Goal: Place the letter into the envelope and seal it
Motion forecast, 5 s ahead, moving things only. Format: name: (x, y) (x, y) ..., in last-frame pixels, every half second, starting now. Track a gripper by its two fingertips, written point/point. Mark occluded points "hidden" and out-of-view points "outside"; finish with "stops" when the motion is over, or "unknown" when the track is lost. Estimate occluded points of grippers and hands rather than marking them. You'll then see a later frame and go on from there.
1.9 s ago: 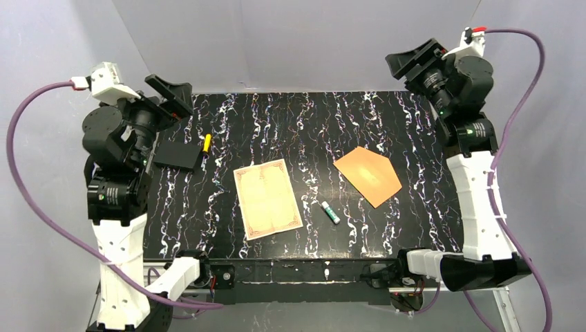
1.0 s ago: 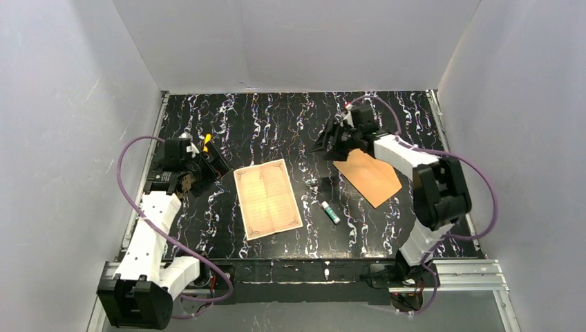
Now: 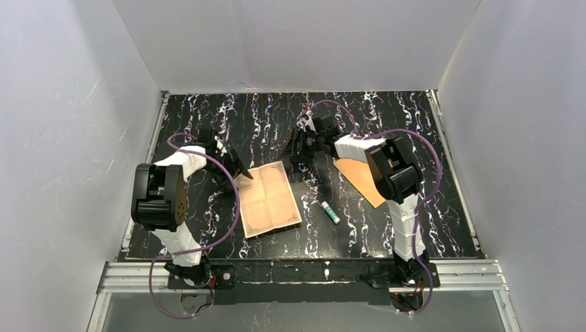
cream paper letter: (267, 199) (267, 198) (267, 191) (272, 155) (285, 112) (283, 104) (281, 102) (282, 98) (272, 101) (268, 94) (275, 75)
robot's left gripper: (239, 189)/(252, 178) (236, 190)/(250, 180) (237, 189)/(249, 179) (229, 146)/(248, 130) (248, 148)/(255, 124) (267, 150)/(264, 121) (269, 140)/(259, 114) (265, 119)/(264, 116) (250, 108)/(250, 107) (260, 92)/(260, 91) (253, 64)/(253, 63)
robot's right gripper: (280, 157)/(289, 160) (277, 164)/(284, 167) (277, 169)/(277, 169) (288, 130)/(288, 130) (301, 83)/(301, 83) (297, 83)/(297, 83) (296, 82)/(296, 82) (296, 78)/(296, 78) (326, 80)/(333, 98) (331, 101)/(344, 115) (305, 91)/(312, 105)

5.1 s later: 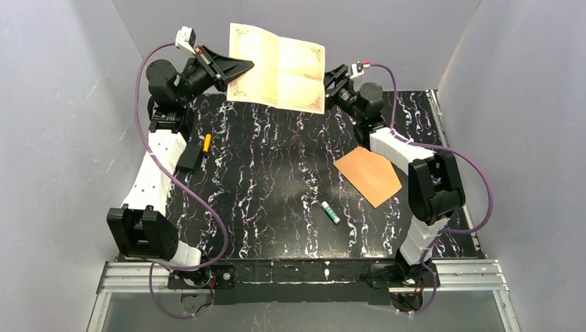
cream paper letter: (277, 69) (281, 62) (270, 67) (265, 78) (265, 80) (268, 76) (277, 61) (282, 69) (278, 83) (273, 92) (270, 93)
robot's left gripper: (253, 62)/(253, 62) (258, 65)/(257, 64) (264, 70)/(264, 69) (265, 69)/(265, 68) (267, 72)/(267, 72) (265, 77)/(265, 76) (237, 86)/(236, 69) (242, 82)/(243, 65) (267, 86)/(269, 77) (265, 83)/(265, 81) (260, 76)/(260, 76)
robot's right gripper: (303, 77)/(305, 90) (296, 65)/(292, 74) (289, 66)/(286, 74) (283, 65)/(281, 75) (284, 64)/(282, 71) (293, 56)/(293, 56) (304, 37)/(304, 37) (303, 46)/(303, 46) (290, 63)/(290, 63) (287, 68)/(287, 68) (287, 65)/(287, 68)

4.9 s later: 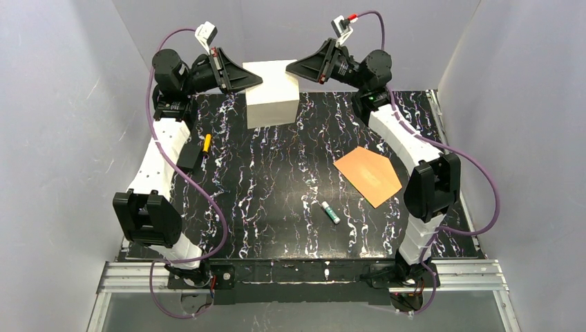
cream paper letter: (272, 94) (253, 85) (249, 88) (250, 88) (249, 81) (249, 82) (251, 83) (256, 74) (267, 47) (259, 55) (256, 52)
robot's left gripper: (262, 78)/(262, 78) (244, 74)/(244, 74) (236, 76)/(237, 76) (239, 78)/(239, 77) (242, 80)/(242, 80) (244, 85)/(243, 84) (244, 87)/(244, 86) (238, 88)/(236, 64) (248, 86)/(250, 63) (245, 76)/(247, 57) (250, 76)/(251, 59)
robot's right gripper: (287, 66)/(287, 67) (297, 67)/(305, 81) (275, 84)/(284, 102) (264, 76)/(269, 95) (259, 75)/(261, 92) (259, 67)/(259, 79) (261, 83)/(262, 86) (270, 76)/(270, 76) (281, 50)/(281, 50) (273, 57)/(273, 57) (271, 56)/(271, 56)

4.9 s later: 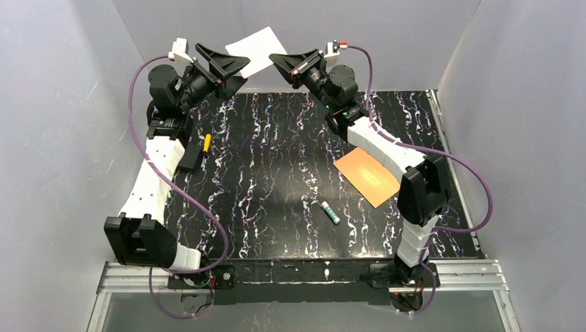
cream paper letter: (256, 52) (255, 53) (256, 58) (258, 66) (267, 94) (269, 119) (270, 127) (271, 128) (305, 108) (386, 138) (413, 168)
robot's left gripper: (247, 77)/(249, 58) (261, 73)/(261, 71) (260, 72)/(260, 71) (263, 85)/(263, 84) (264, 114)/(264, 114) (261, 136)/(261, 137) (260, 142)/(261, 143) (260, 141)/(261, 142) (246, 121)/(261, 132) (255, 134)/(268, 126) (292, 156)/(304, 145)
robot's right gripper: (271, 56)/(271, 56) (269, 58)/(269, 58) (269, 63)/(269, 63) (284, 61)/(287, 76) (290, 80)/(293, 72) (268, 105)/(268, 94) (264, 119)/(262, 112) (262, 120)/(262, 120) (298, 90)/(298, 90) (395, 127)/(395, 127) (421, 166)/(421, 166)

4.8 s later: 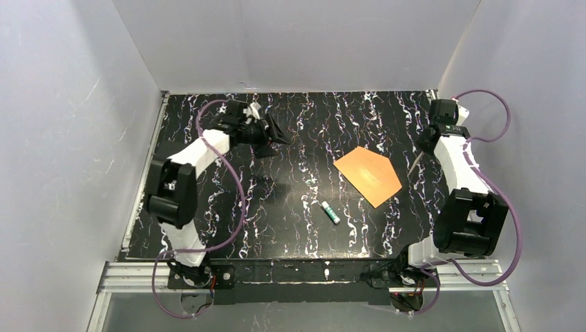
cream paper letter: (417, 160) (409, 181) (386, 183) (375, 182) (373, 182) (371, 183) (368, 182) (360, 169) (337, 147) (321, 143) (308, 107)
orange envelope: (369, 176) (369, 176) (359, 173) (350, 169) (350, 167) (351, 167) (349, 167) (331, 166) (297, 171) (292, 182) (292, 182)
robot's left gripper: (278, 153)/(291, 142) (301, 157)/(313, 147) (302, 162)/(314, 151) (309, 168)/(320, 157) (323, 166)/(331, 158) (333, 164)/(336, 159) (334, 165)/(337, 162) (315, 163)/(315, 163) (280, 172)/(282, 171) (253, 169)/(269, 163) (272, 108)/(288, 95)
robot's right gripper: (425, 150)/(425, 150) (413, 174)/(413, 174) (377, 171)/(377, 171) (370, 167)/(370, 167) (368, 172)/(368, 172) (367, 173)/(367, 173) (359, 172)/(359, 172) (361, 155)/(361, 155) (332, 135)/(332, 135) (323, 134)/(323, 134) (314, 91)/(314, 91)

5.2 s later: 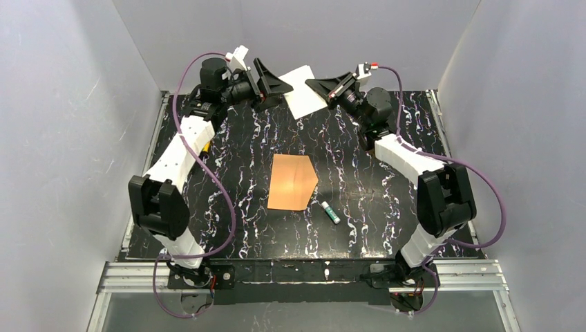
cream paper letter: (302, 92) (298, 94) (298, 105) (295, 107) (303, 111) (312, 144) (314, 164) (310, 171) (304, 178) (300, 179) (299, 180)
robot's left gripper: (282, 100)/(292, 88) (290, 90)/(290, 90) (290, 100)/(290, 99) (289, 103)/(289, 103) (277, 113)/(287, 106) (271, 174)/(275, 172) (275, 198)/(276, 197) (275, 204)/(276, 203) stops
robot's right gripper: (307, 81)/(307, 81) (301, 83)/(301, 84) (295, 98)/(295, 100) (298, 105)/(298, 105) (304, 102)/(304, 102) (315, 157)/(315, 157) (318, 166)/(318, 166) (313, 169)/(313, 169) (307, 178)/(307, 178) (299, 178)/(299, 178) (298, 175)/(302, 176)

